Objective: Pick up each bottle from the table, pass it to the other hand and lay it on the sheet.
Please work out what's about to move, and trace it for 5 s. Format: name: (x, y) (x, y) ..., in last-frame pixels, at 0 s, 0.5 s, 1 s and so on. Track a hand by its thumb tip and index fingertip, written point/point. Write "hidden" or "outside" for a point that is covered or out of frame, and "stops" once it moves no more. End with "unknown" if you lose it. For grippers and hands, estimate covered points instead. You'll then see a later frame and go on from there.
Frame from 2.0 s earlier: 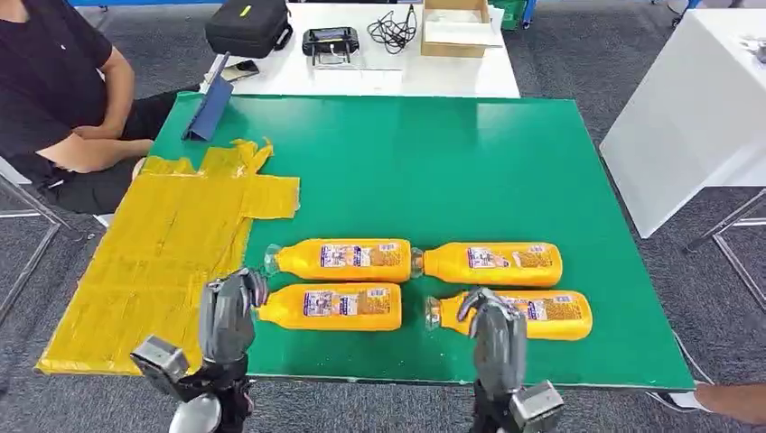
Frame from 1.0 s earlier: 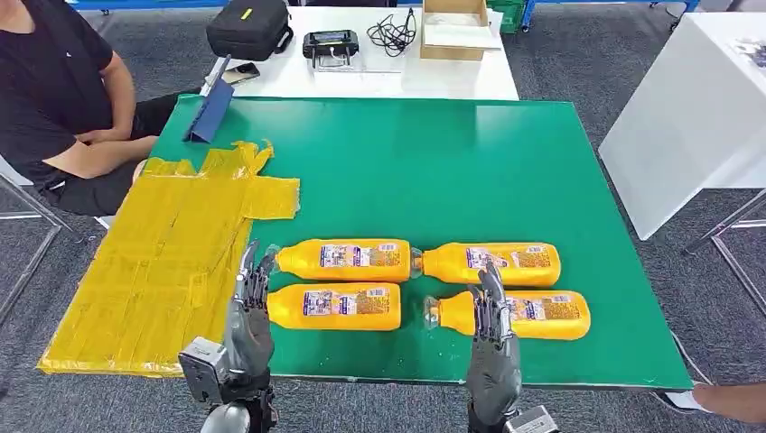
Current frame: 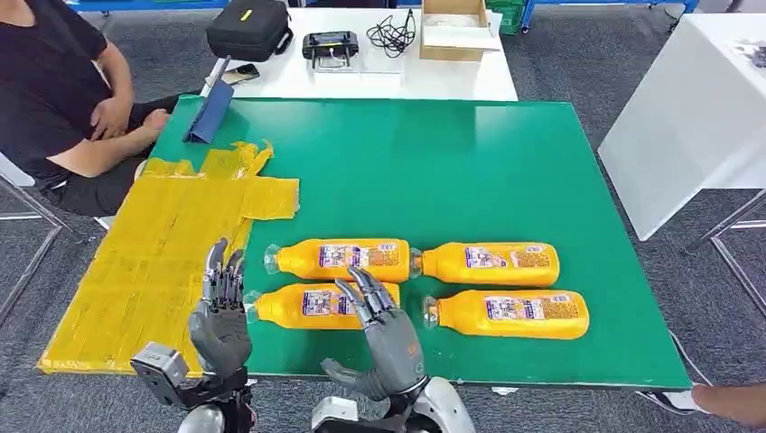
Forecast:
orange bottle: (327, 306) (327, 306) (327, 306) (327, 306) (327, 306) (325, 307) (319, 313) (316, 316) (319, 305) (325, 284) (334, 280)
left robot hand: (239, 309)/(224, 240) (237, 311)/(219, 240) (236, 312)/(217, 240) (234, 313)/(215, 240) (233, 313)/(213, 240) (234, 313)/(216, 239) (238, 313)/(222, 238) (244, 310)/(232, 237) (223, 310)/(197, 242) (194, 315)/(146, 252) (223, 312)/(185, 249)
right robot hand: (324, 364)/(337, 281) (335, 342)/(336, 262) (343, 348)/(341, 269) (351, 346)/(350, 274) (356, 344)/(356, 279) (352, 342)/(344, 281) (343, 341)/(329, 289) (337, 340)/(319, 294) (338, 328)/(328, 285) (343, 316)/(347, 272) (352, 321)/(360, 273)
human hand (person's right) on the left: (156, 112)/(170, 116) (79, 37)/(89, 37) (62, 32)/(71, 23) (64, 36)/(69, 25) (65, 40)/(68, 28) (62, 48)/(66, 30) (66, 55)/(70, 38) (70, 61)/(74, 44) (79, 67)/(83, 47) stops
human hand (person's left) on the right: (92, 120)/(95, 136) (48, 140)/(49, 150) (51, 142)/(79, 169) (38, 142)/(59, 164) (26, 142)/(41, 160) (21, 141)/(35, 158) (24, 149)/(38, 164) (26, 154)/(40, 168) (31, 157)/(45, 171) stops

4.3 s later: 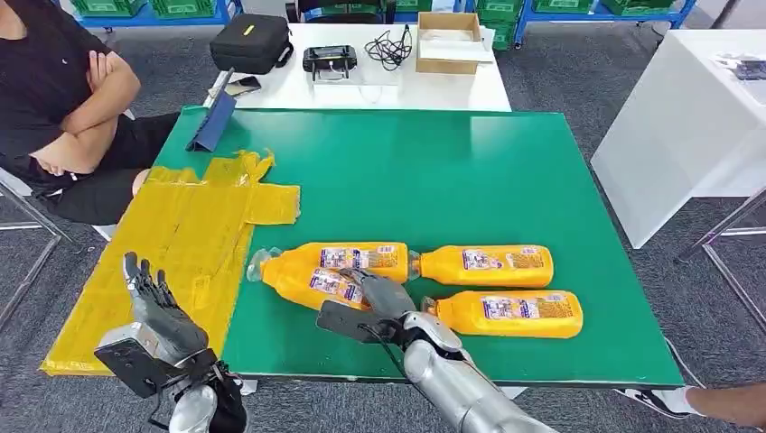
orange bottle: (321, 286) (331, 282) (340, 277) (327, 286) (308, 299) (289, 311) (303, 303) (317, 299) (326, 305) (327, 307) (322, 312)
left robot hand: (183, 316)/(130, 254) (211, 313)/(169, 250) (240, 310)/(208, 247) (252, 317)/(218, 259) (260, 326)/(221, 275) (268, 334)/(224, 291) (272, 324)/(231, 282) (272, 323)/(238, 276) (269, 341)/(251, 282) (276, 342)/(257, 282) (289, 346)/(265, 287)
right robot hand: (339, 313)/(342, 272) (349, 319)/(355, 273) (358, 324)/(367, 274) (347, 334)/(356, 279) (331, 345)/(338, 285) (314, 356)/(321, 292) (324, 349)/(336, 282) (336, 347)/(351, 279) (345, 352)/(359, 288) (348, 353)/(361, 290) (344, 357)/(354, 295)
human hand (person's right) on the left: (89, 72)/(92, 51) (84, 69)/(88, 49) (80, 66)/(83, 46) (78, 65)/(82, 44) (77, 63)/(80, 43) (76, 61)/(79, 41) (76, 61)/(79, 39) (76, 60)/(82, 38) (73, 57)/(78, 38) stops

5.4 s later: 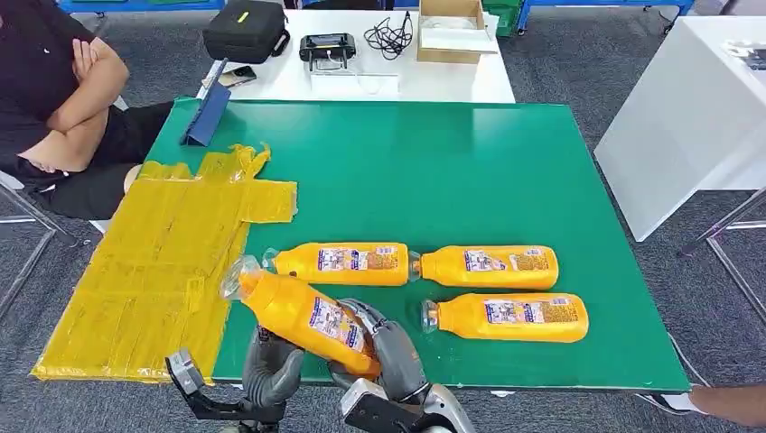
orange bottle: (308, 319) (298, 321) (283, 324) (281, 326) (280, 328) (279, 323) (270, 300) (260, 277) (229, 255) (229, 257) (226, 272)
left robot hand: (299, 352)/(270, 289) (303, 349)/(272, 285) (301, 347)/(275, 272) (298, 337)/(275, 280) (298, 337)/(276, 281) (298, 335)/(276, 278) (290, 321)/(272, 258) (282, 307)/(268, 237) (254, 278)/(244, 218) (255, 279)/(248, 221) (248, 294)/(245, 234)
right robot hand: (332, 364)/(340, 301) (323, 364)/(329, 301) (312, 370)/(314, 305) (309, 370)/(310, 304) (309, 371)/(310, 304) (315, 369)/(319, 299) (338, 361)/(358, 273) (360, 353)/(398, 247) (363, 337)/(402, 230) (360, 340)/(397, 232) (356, 358)/(389, 249)

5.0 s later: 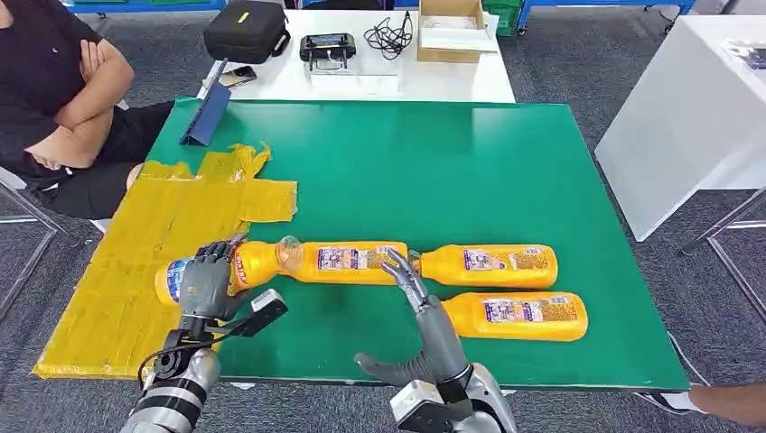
orange bottle: (226, 272) (221, 266) (216, 250) (221, 244) (224, 246) (224, 246) (224, 246) (212, 245) (176, 222) (127, 167) (79, 111)
orange bottle: (341, 264) (341, 264) (341, 264) (341, 265) (341, 266) (350, 266) (364, 267) stops
orange bottle: (486, 267) (486, 267) (486, 267) (486, 267) (486, 267) (496, 265) (513, 264) stops
left robot hand: (248, 294)/(245, 234) (243, 287)/(245, 227) (239, 273)/(238, 213) (244, 268)/(242, 201) (260, 267)/(244, 199) (266, 260)/(240, 197) (248, 250)/(219, 194) (202, 243)/(187, 191) (187, 240)/(186, 183) (184, 229)/(189, 173) (181, 218)/(193, 163)
right robot hand: (356, 358)/(389, 249) (349, 346)/(379, 237) (344, 346)/(372, 236) (341, 346)/(366, 238) (342, 343)/(369, 240) (349, 341)/(376, 242) (348, 337)/(374, 243) (348, 315)/(363, 229) (360, 292)/(365, 212) (373, 288)/(372, 214) (385, 285)/(378, 215)
human hand (person's right) on the left: (80, 62)/(83, 41) (79, 62)/(83, 41) (78, 62)/(81, 41) (77, 62)/(80, 42) (86, 79)/(89, 66) (135, 136)/(149, 144) (181, 184)/(205, 183) (208, 236)/(246, 224) (176, 215)/(212, 208) (106, 140)/(134, 134) (36, 65)/(56, 60)
human hand (person's left) on the right: (32, 154)/(48, 166) (32, 155)/(48, 167) (32, 157)/(48, 168) (32, 160)/(48, 169) (42, 153)/(53, 163) (95, 114)/(104, 130) (133, 107)/(152, 121) stops

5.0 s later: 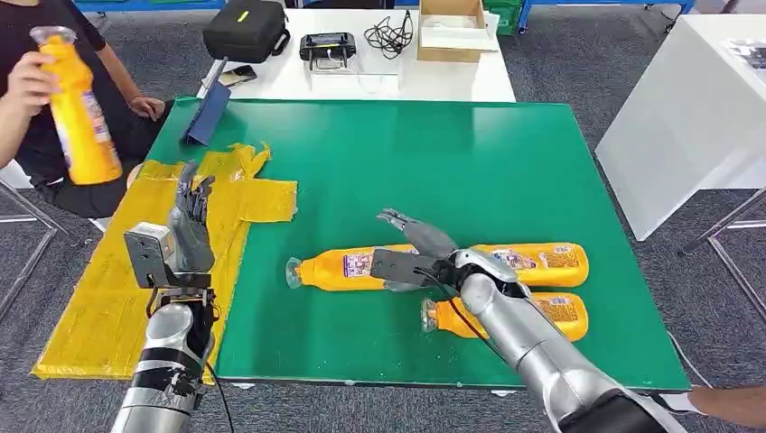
orange bottle: (79, 111) (261, 51) (266, 65) stops
orange bottle: (364, 268) (364, 269) (360, 275) (354, 275) (349, 266) (337, 250) (322, 234) (311, 241) (300, 255) (288, 269) (282, 272)
left robot hand: (181, 218)/(193, 163) (191, 213)/(205, 158) (202, 213)/(223, 159) (213, 214)/(233, 160) (210, 216)/(229, 163) (211, 230)/(218, 174) (215, 246)/(207, 186) (245, 267)/(232, 200) (271, 279)/(254, 204) (296, 292)/(277, 207) (301, 296)/(283, 209)
right robot hand: (385, 285)/(378, 215) (400, 299)/(388, 237) (403, 310)/(393, 250) (393, 307)/(391, 258) (386, 306)/(391, 257) (369, 301)/(382, 245) (351, 294)/(370, 232) (340, 303)/(359, 237) (335, 315)/(348, 248) (329, 328)/(338, 260) (321, 332)/(329, 264)
human hand (person's right) on the left: (36, 65)/(56, 60) (237, 25)/(259, 31) (248, 30)/(274, 31) (172, 37)/(182, 23) (153, 126)/(162, 129) (152, 146)/(162, 152) (151, 142)/(162, 149) (152, 140)/(162, 146) stops

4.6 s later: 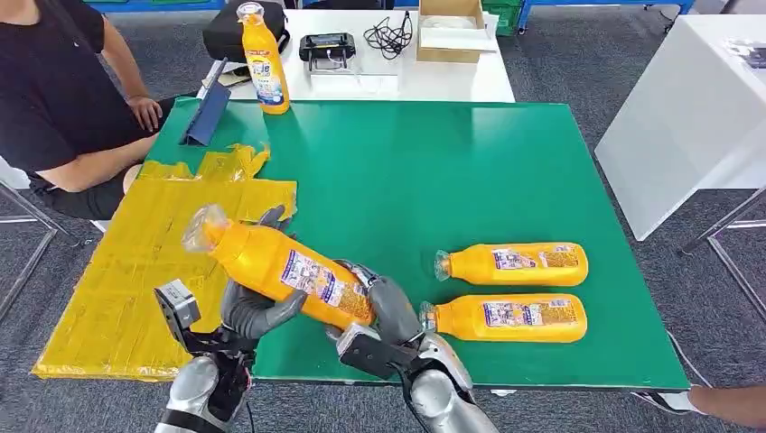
orange bottle: (286, 272) (281, 272) (275, 272) (286, 272) (285, 274) (291, 274) (251, 243) (205, 248) (192, 273) (200, 262) (200, 268)
left robot hand: (302, 294)/(281, 208) (300, 296)/(283, 209) (299, 297)/(285, 210) (302, 291)/(294, 220) (302, 291)/(289, 221) (314, 293)/(294, 222) (288, 251)/(259, 193) (235, 273)/(243, 214) (221, 297)/(231, 243) (224, 291)/(232, 234) (239, 300)/(223, 234)
right robot hand: (328, 330)/(336, 262) (319, 333)/(328, 265) (309, 336)/(319, 267) (314, 335)/(325, 269) (319, 337)/(327, 266) (326, 329)/(347, 236) (342, 306)/(369, 213) (373, 292)/(405, 194) (417, 297)/(442, 196) (456, 305)/(461, 208) (493, 325)/(492, 232)
human hand (person's right) on the left: (156, 135)/(166, 142) (155, 136)/(166, 143) (155, 137)/(165, 143) (154, 138)/(165, 144) (154, 138)/(165, 144) (154, 138)/(165, 144) (153, 139)/(164, 145) (153, 139)/(164, 145) (154, 139)/(164, 145) (156, 140)/(165, 147) (159, 118)/(171, 124)

